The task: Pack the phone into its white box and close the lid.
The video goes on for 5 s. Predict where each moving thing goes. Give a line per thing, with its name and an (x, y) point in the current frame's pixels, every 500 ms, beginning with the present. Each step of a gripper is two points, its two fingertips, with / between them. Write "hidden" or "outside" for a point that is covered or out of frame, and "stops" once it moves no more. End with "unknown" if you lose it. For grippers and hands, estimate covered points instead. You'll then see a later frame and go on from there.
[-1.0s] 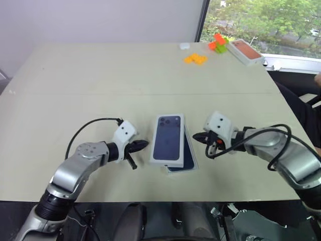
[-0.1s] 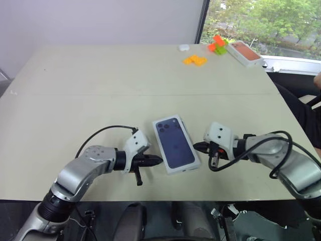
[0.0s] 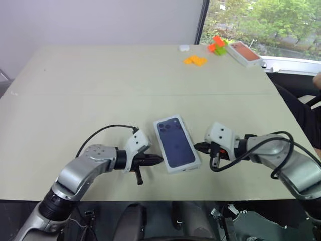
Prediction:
left gripper: (164, 159)/(162, 160) (160, 153)/(159, 154) (162, 155)/(161, 156) (150, 148)/(149, 149) (160, 151)/(159, 153) (164, 155)/(163, 156) (165, 156)/(164, 158) (166, 151)/(165, 152) (169, 141)/(168, 143) (172, 131)/(171, 133) (150, 114)/(149, 116)
right gripper: (194, 146)/(195, 147) (193, 150)/(194, 151) (194, 150)/(195, 151) (196, 144)/(197, 146) (194, 142)/(195, 143) (195, 145)/(196, 146) (195, 146)/(196, 148) (194, 150)/(195, 152) (192, 157)/(193, 158) (190, 163)/(191, 165) (202, 139)/(203, 140)

